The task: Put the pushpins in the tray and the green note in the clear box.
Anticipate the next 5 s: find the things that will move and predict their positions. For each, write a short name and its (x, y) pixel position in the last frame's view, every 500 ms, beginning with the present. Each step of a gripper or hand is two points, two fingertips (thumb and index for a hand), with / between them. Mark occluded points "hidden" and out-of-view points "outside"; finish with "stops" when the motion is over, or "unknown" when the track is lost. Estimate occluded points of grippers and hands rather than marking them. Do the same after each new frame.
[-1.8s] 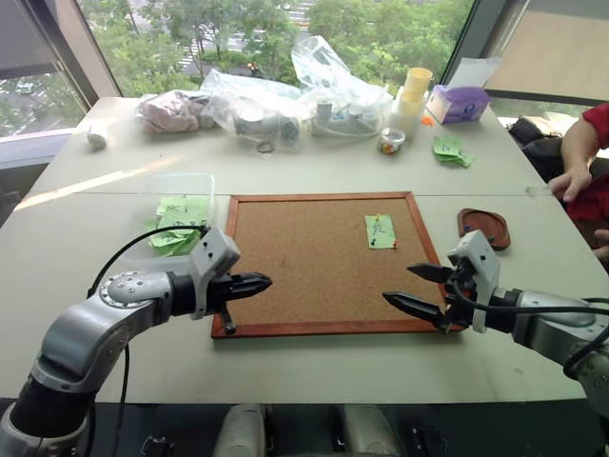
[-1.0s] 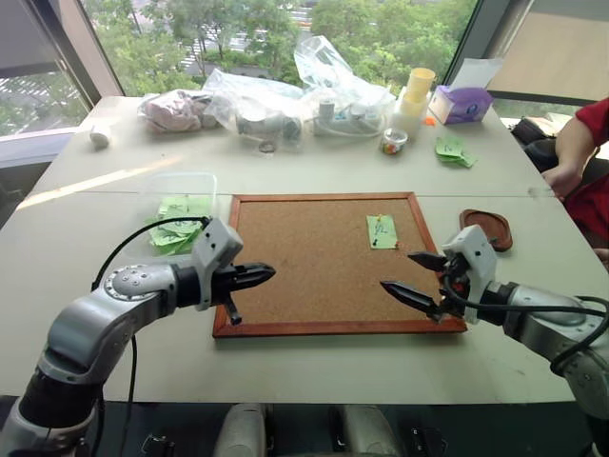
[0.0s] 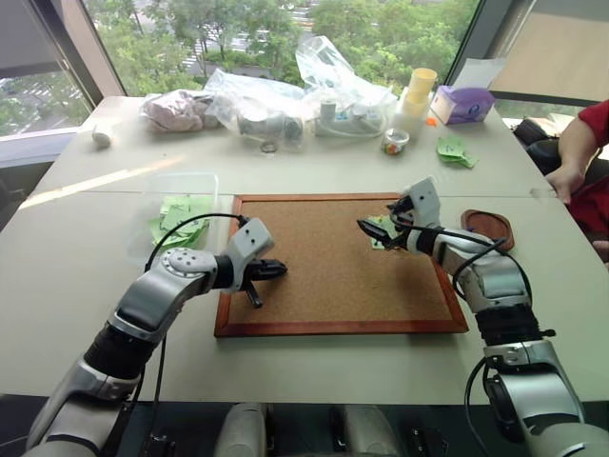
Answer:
yellow pushpin: hidden hidden (379, 217) (379, 217) (379, 217) (385, 210) (401, 190) hidden hidden (478, 233) (478, 233)
right gripper: (357, 221)/(386, 206) (368, 206)/(389, 198) (379, 191)/(391, 189) (378, 200)/(387, 198) (377, 208)/(384, 207) (382, 208)/(387, 207) (438, 201)/(443, 199) (490, 220)/(495, 218) (469, 219)/(488, 217) (412, 237)/(443, 227) (381, 247)/(399, 237)
human hand on the left: (546, 180)/(566, 203) outside outside outside outside (549, 186)/(561, 205) (545, 183)/(561, 199) (555, 190)/(569, 201) (569, 194)/(583, 208) (557, 190)/(573, 206) (545, 186)/(559, 202)

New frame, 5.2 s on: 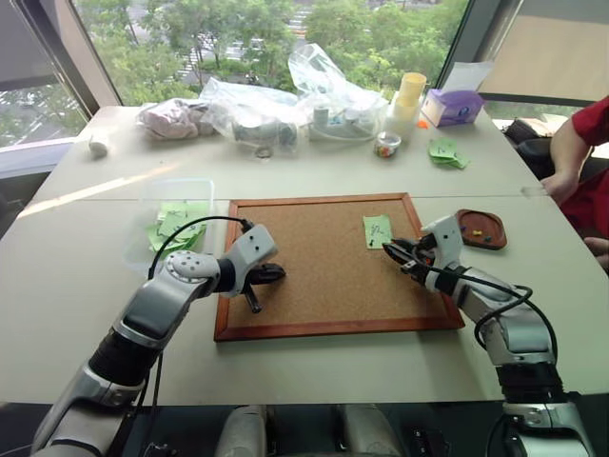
red pushpin: (392, 245) (405, 234) (461, 210) (470, 219) (472, 223) (472, 224) hidden hidden (472, 224) stops
blue pushpin: (371, 243) (371, 243) (371, 243) (371, 243) (371, 243) (371, 243) (371, 243) (371, 243) (372, 243) (374, 237) (379, 223)
green note: (378, 231) (377, 231) (374, 230) (374, 230) (374, 230) (374, 230) (374, 230) (374, 230) (375, 230) (378, 225) (386, 210)
right gripper: (383, 245)/(392, 239) (402, 233)/(406, 231) (458, 208)/(463, 206) (464, 213)/(480, 211) (467, 213)/(495, 212) (475, 215)/(498, 213) (469, 218)/(501, 215) (450, 193)/(494, 188) (377, 233)/(410, 221) (352, 242)/(376, 229) (366, 226)/(381, 218)

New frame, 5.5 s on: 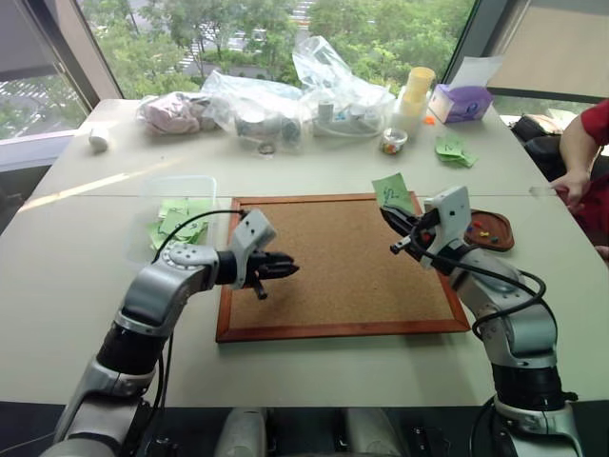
yellow pushpin: (484, 234) (490, 234) (494, 235) (494, 235) (494, 235) hidden hidden hidden (493, 233) hidden (497, 237)
red pushpin: (478, 225) (483, 224) (487, 226) (487, 226) (487, 226) (488, 227) hidden hidden hidden hidden (491, 228)
blue pushpin: (384, 209) (378, 202) (368, 207) (366, 213) (368, 208) (488, 195) hidden (503, 229) (505, 233) hidden (508, 234)
green note: (394, 195) (392, 192) (384, 194) (383, 201) (369, 212) (351, 201) (359, 218) (351, 222) (350, 221) (293, 170) (190, 209)
left gripper: (299, 268)/(294, 260) (354, 196)/(349, 192) (383, 175)/(376, 172) (390, 188)/(385, 185) (378, 198)/(374, 195) (368, 191)/(366, 189) (375, 209)/(373, 207) (366, 212)/(364, 209) (365, 211)/(364, 208) (304, 155)/(301, 152) (191, 194)/(166, 192)
right gripper: (381, 209)/(385, 206) (374, 202)/(379, 199) (364, 207)/(369, 203) (363, 213)/(367, 209) (365, 208)/(369, 205) (485, 194)/(491, 192) (486, 215)/(492, 213) (485, 216)/(511, 214) (477, 218)/(517, 207) (432, 174)/(474, 165) (328, 276)/(344, 240)
human hand on the left: (552, 187)/(570, 206) (557, 185)/(575, 202) (562, 187)/(580, 206) (561, 187)/(579, 205) (563, 188)/(580, 208) (570, 189)/(580, 206) (560, 185)/(577, 205) (559, 185)/(578, 204) (560, 183)/(576, 202) (559, 187)/(570, 200) (567, 190)/(578, 203)

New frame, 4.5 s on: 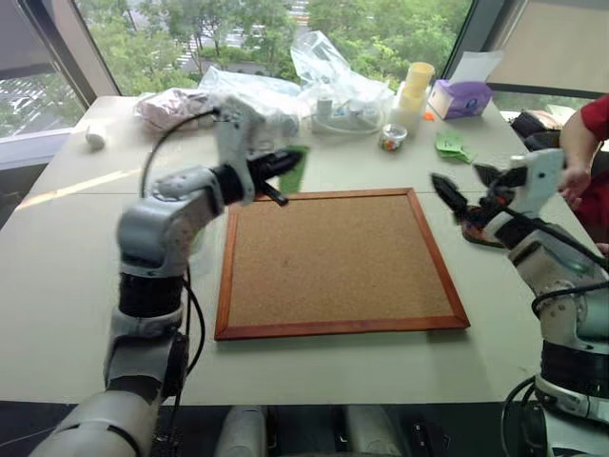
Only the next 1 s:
green note: (293, 170) (190, 209) (199, 221)
left gripper: (304, 155)/(301, 152) (191, 194)/(166, 192) (168, 176)/(118, 174)
right gripper: (432, 174)/(474, 165) (328, 276)/(344, 240) (351, 235)/(374, 205)

